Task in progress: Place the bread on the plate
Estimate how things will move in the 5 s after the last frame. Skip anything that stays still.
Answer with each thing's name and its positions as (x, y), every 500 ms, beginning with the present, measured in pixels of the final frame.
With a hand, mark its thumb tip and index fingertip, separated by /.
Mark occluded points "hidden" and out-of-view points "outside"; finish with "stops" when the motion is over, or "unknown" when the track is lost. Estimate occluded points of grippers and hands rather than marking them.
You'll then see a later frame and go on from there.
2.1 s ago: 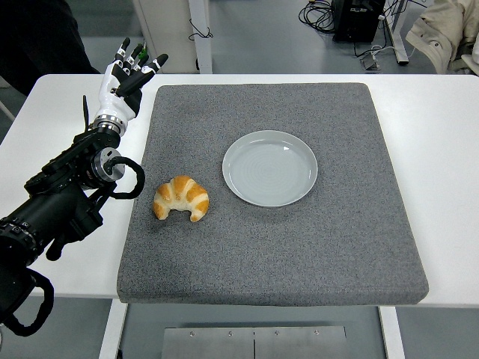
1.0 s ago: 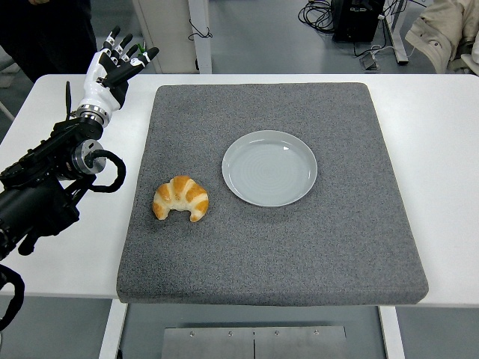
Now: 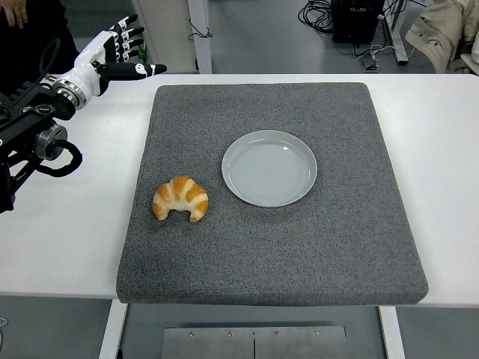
black and white robot hand: (165, 68)/(136, 16) (165, 82)/(144, 20) (172, 99)/(161, 31) (174, 135)/(180, 66) (163, 173)/(184, 107) (163, 196)/(191, 132) (166, 207)/(196, 144) (170, 215)/(200, 156) (177, 220)/(207, 166) (177, 213)/(203, 176) (176, 203)/(198, 178)
human hand: (26, 22)/(21, 28) outside outside (15, 15)/(6, 18) (27, 12)/(18, 16) (35, 13)/(26, 16) (33, 18)/(24, 22) (27, 22)/(18, 26) (25, 23)/(16, 28) (27, 22)/(18, 26) (32, 21)/(23, 26)

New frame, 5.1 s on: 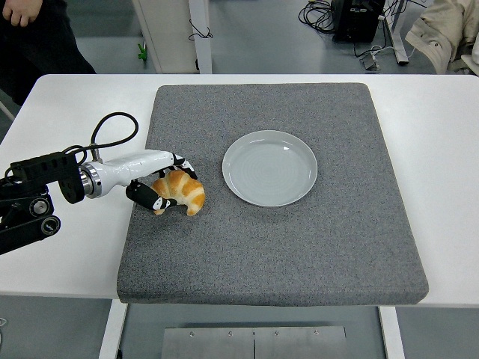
golden croissant: (177, 191) (172, 132) (171, 104) (203, 87) (249, 111) (272, 138) (273, 153) (270, 159) stops
black and white robot hand: (176, 202)/(197, 178) (171, 144)/(190, 117) (171, 115)/(189, 88) (202, 99)/(220, 70) (248, 122)/(267, 97) (270, 149)/(290, 126) (272, 163)/(290, 141) (269, 169)/(287, 147) (266, 175)/(287, 132) (268, 164)/(285, 102) (263, 121)/(258, 61)
human hand: (32, 21)/(24, 26) (31, 22)/(23, 28) (32, 21)/(24, 26) (33, 22)/(24, 27) (31, 22)/(22, 28) (29, 23)/(20, 28) (29, 23)/(20, 27) (31, 22)/(23, 27) (42, 22)/(33, 27) (48, 23)/(39, 29) (29, 30)/(23, 34)

